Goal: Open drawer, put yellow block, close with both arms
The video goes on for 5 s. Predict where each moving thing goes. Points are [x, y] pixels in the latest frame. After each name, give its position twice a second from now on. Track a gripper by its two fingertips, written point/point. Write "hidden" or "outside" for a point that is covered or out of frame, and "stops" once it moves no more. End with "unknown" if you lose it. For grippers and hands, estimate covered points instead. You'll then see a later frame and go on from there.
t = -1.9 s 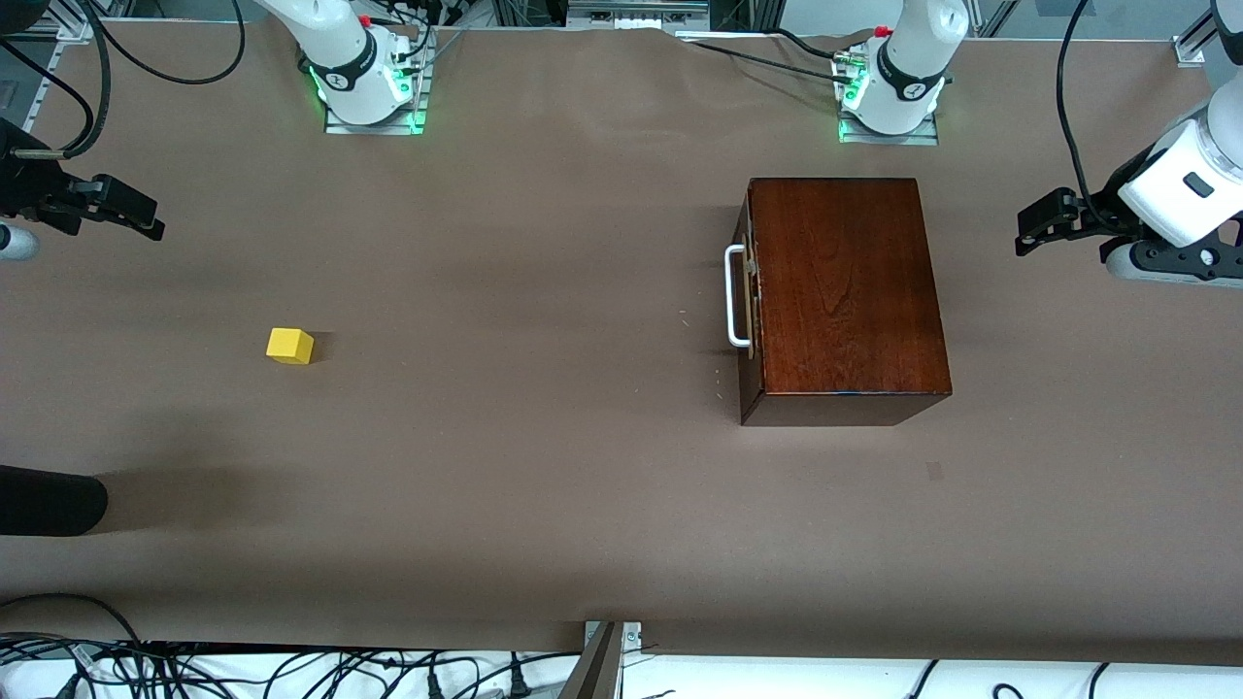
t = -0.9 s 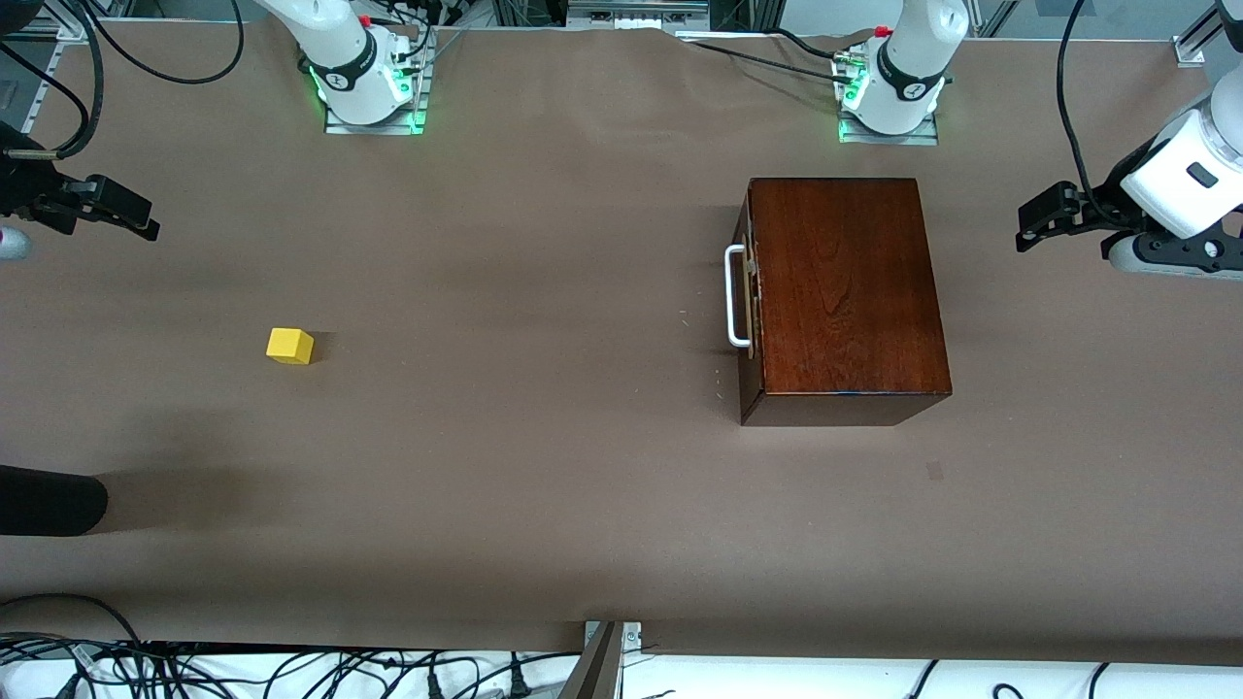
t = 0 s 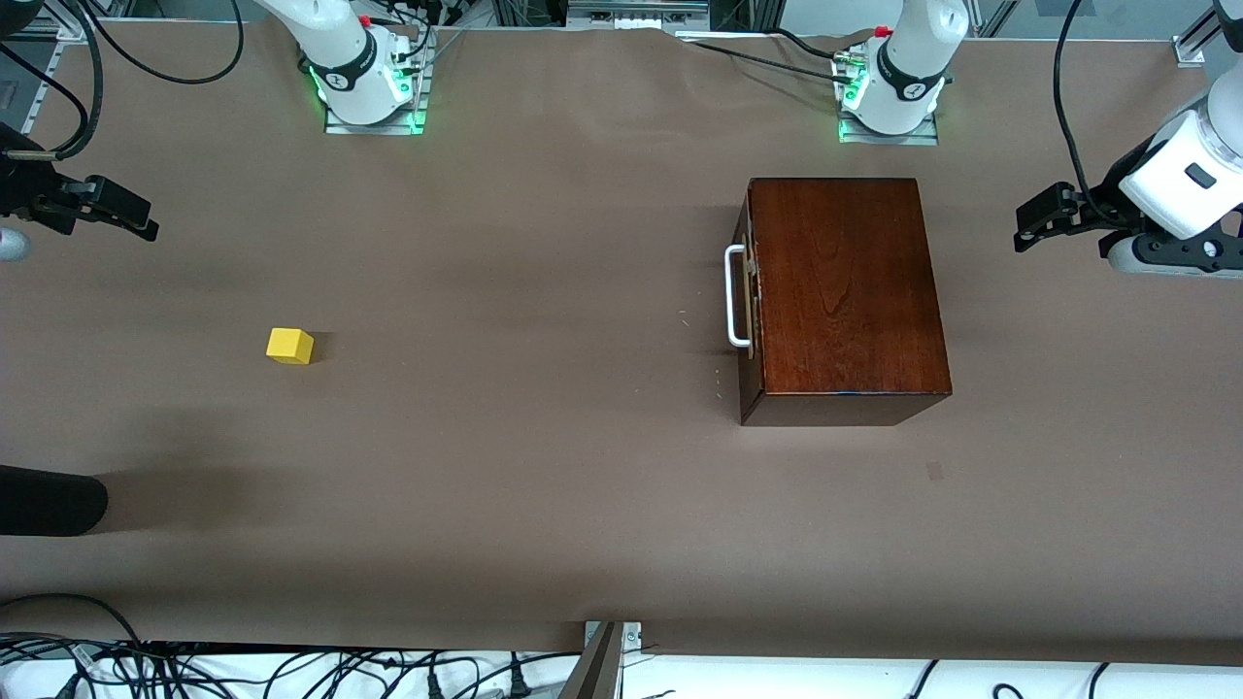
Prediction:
robot's left gripper: [1020, 243]/[1099, 248] [1020, 243]/[1099, 248] [1020, 243]/[1099, 248] [1020, 243]/[1099, 248] [999, 241]/[1077, 245] [958, 237]/[1036, 242] [848, 228]/[923, 230] [718, 216]/[787, 213] [669, 262]/[728, 257] [675, 293]/[730, 288] [685, 303]/[739, 297]

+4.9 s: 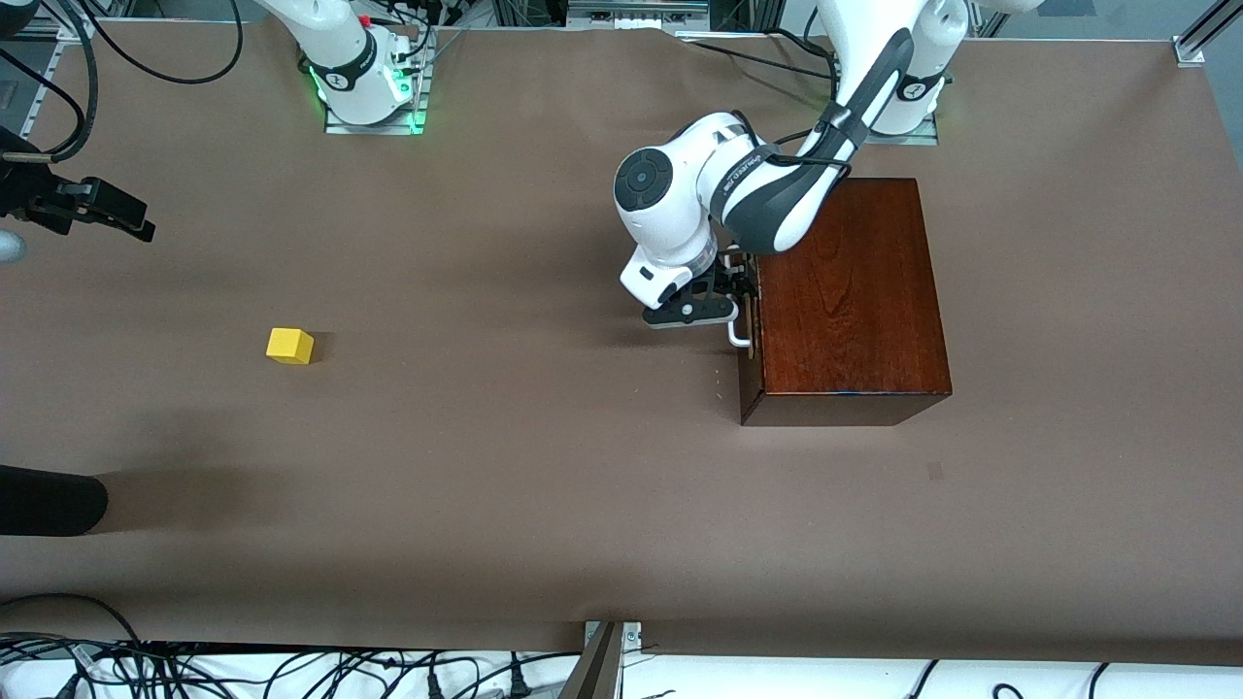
yellow block: [289, 346] [289, 346] [289, 346] [289, 346] [289, 346] [289, 346] [289, 346] [289, 346] [284, 345] [271, 343] [263, 333]
wooden drawer with white handle: [827, 295] [827, 295] [819, 295] [807, 295] [781, 295] [762, 295] [750, 295] stops
robot's left gripper: [685, 303]/[739, 297] [684, 305]/[737, 299] [675, 308]/[728, 302] [653, 299]/[706, 292] [630, 295]/[682, 289] [612, 294]/[664, 288] [598, 293]/[650, 287] [596, 294]/[648, 287] [588, 266]/[641, 258] [612, 244]/[673, 231] [718, 244]/[790, 236]
robot's right gripper: [70, 226]/[147, 233] [93, 248]/[164, 256] [142, 286]/[207, 293] [182, 316]/[242, 322] [214, 330]/[271, 333] [232, 337]/[286, 338] [248, 342]/[299, 343] [260, 348]/[310, 348] [273, 352]/[303, 352] [264, 351]/[294, 350] [248, 341]/[282, 336]

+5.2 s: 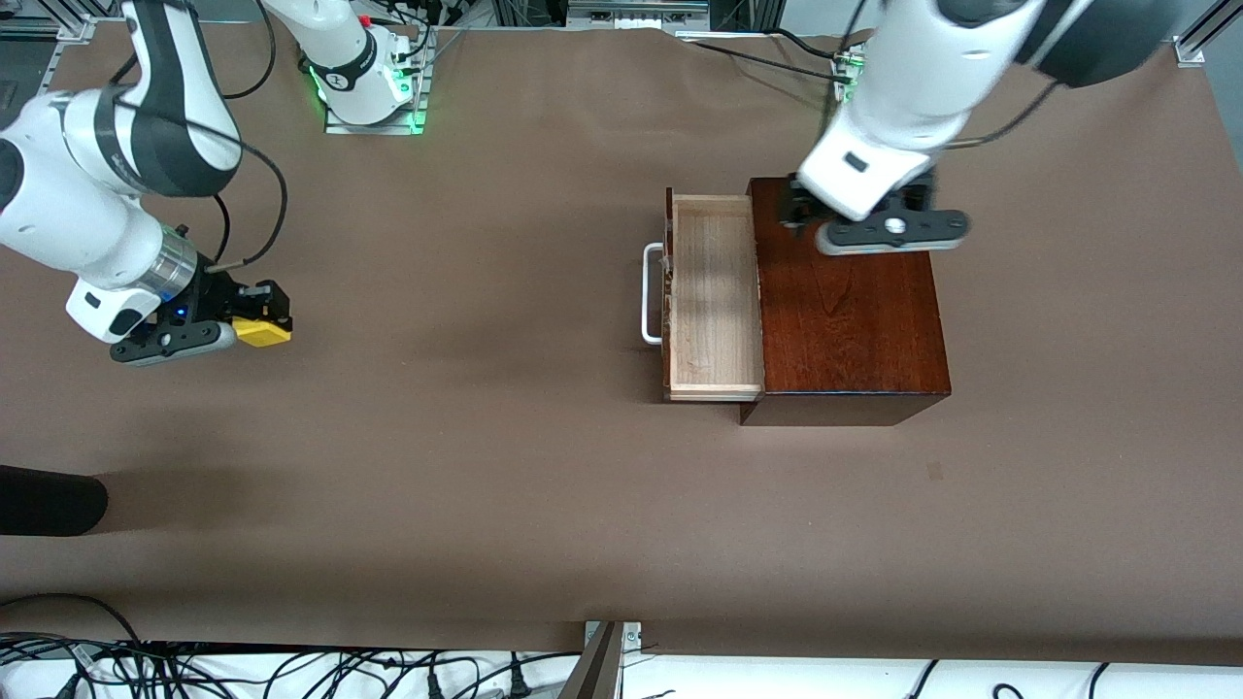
yellow block: [260, 326] [324, 301] [408, 275] [499, 245] [571, 237] [631, 241] [670, 260] [692, 262] [703, 272] [706, 286] [707, 291]
robot's left gripper: [794, 230]/[870, 226] [949, 239]/[1028, 245] [1000, 237]/[1079, 241] [1021, 241]/[1101, 243] [1027, 245]/[1107, 247] [1030, 255]/[1112, 257] [1028, 259]/[1109, 260] stops
robot's right gripper: [250, 333]/[285, 326] [308, 308]/[345, 297] [385, 289]/[422, 271] [485, 254]/[518, 229] [551, 252]/[578, 224] [619, 259]/[641, 230] [659, 277]/[676, 249] [686, 280]/[699, 251] [701, 287]/[711, 260] [707, 304]/[716, 277] [706, 310]/[715, 284]

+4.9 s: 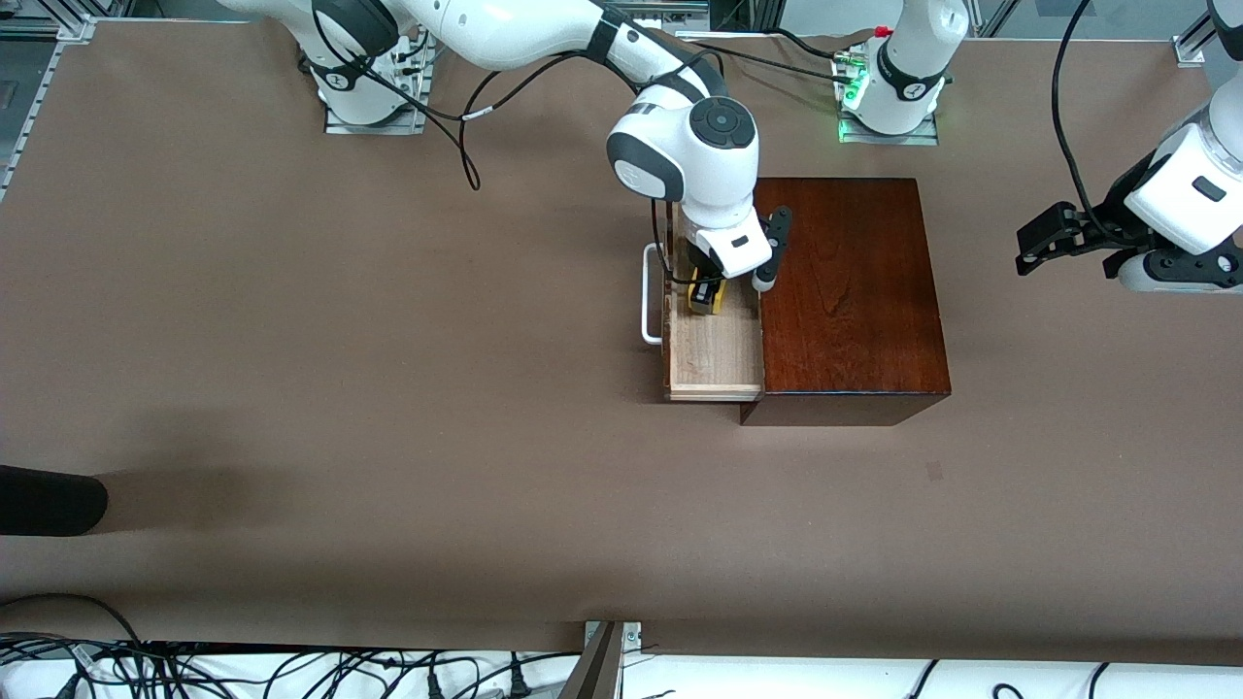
robot's left gripper: [1022, 266]/[1103, 268] [1022, 266]/[1103, 268] [1022, 266]/[1103, 268] [1023, 266]/[1104, 268] [1026, 268]/[1106, 270] [1028, 269]/[1109, 271] [1018, 267]/[1099, 270] [893, 249]/[970, 247] [709, 234]/[777, 217] [616, 238]/[673, 213] [586, 257]/[607, 246]
robot's right gripper: [706, 310]/[714, 284] [707, 311]/[716, 284] [690, 311]/[705, 267] [689, 289]/[705, 242] [633, 281]/[660, 231] [516, 325]/[562, 274] [386, 352]/[450, 308] [217, 328]/[293, 302] [93, 279]/[175, 270] [58, 242]/[141, 240] [61, 244]/[142, 245]

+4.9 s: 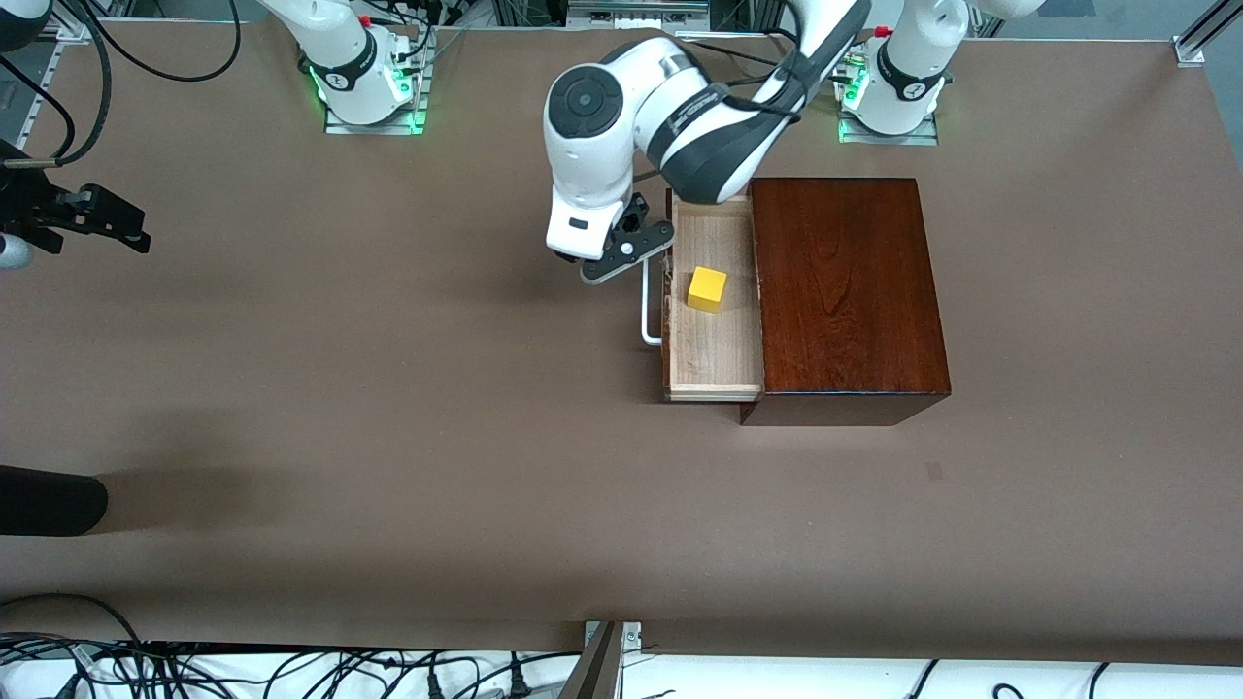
wooden drawer with white handle: [744, 295] [744, 295] [744, 295] [744, 295] [766, 295] [788, 295] [810, 295] [827, 295] stops
robot's left gripper: [586, 256]/[613, 242] [599, 274]/[599, 273] [623, 301]/[623, 300] [632, 299]/[632, 299] [646, 301]/[646, 301] [679, 309]/[679, 309] [710, 322]/[710, 322] [724, 328]/[724, 328] [703, 305]/[727, 286] [807, 298]/[872, 270] [964, 253]/[1040, 250]

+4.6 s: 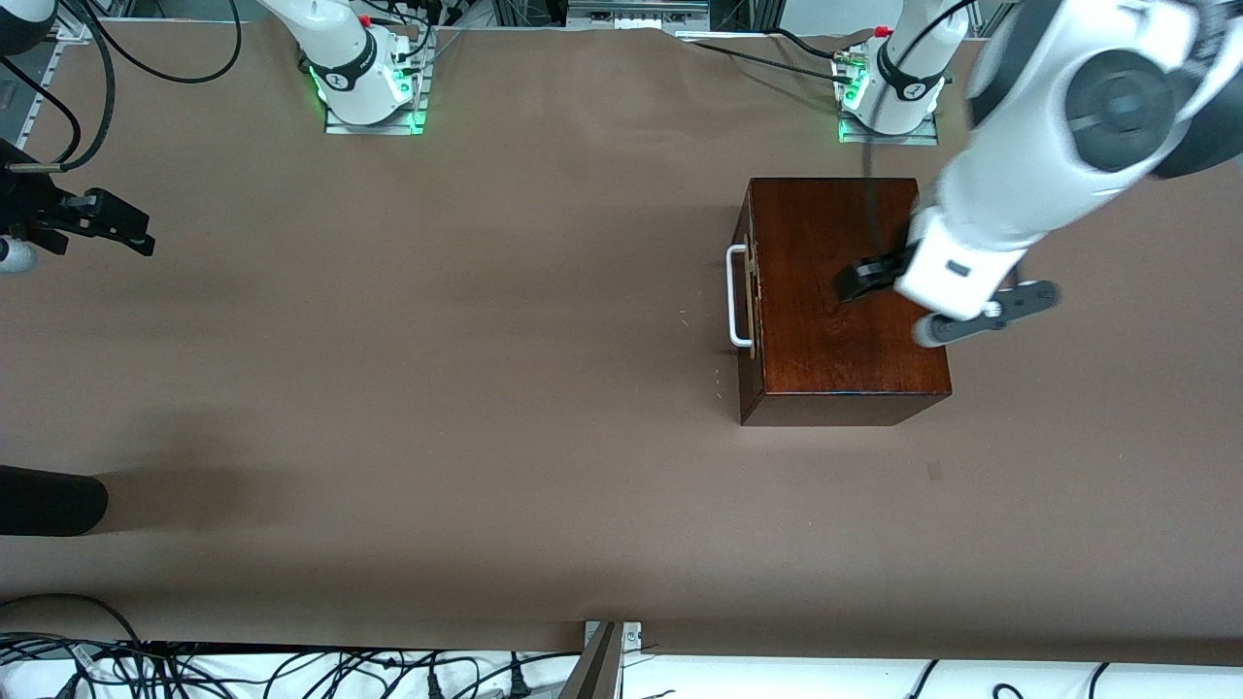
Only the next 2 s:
robot's left gripper: [846, 292]/[915, 270] [990, 245]/[1067, 246] [1011, 242]/[1088, 246] [1023, 240]/[1101, 242] [1022, 240]/[1100, 242]

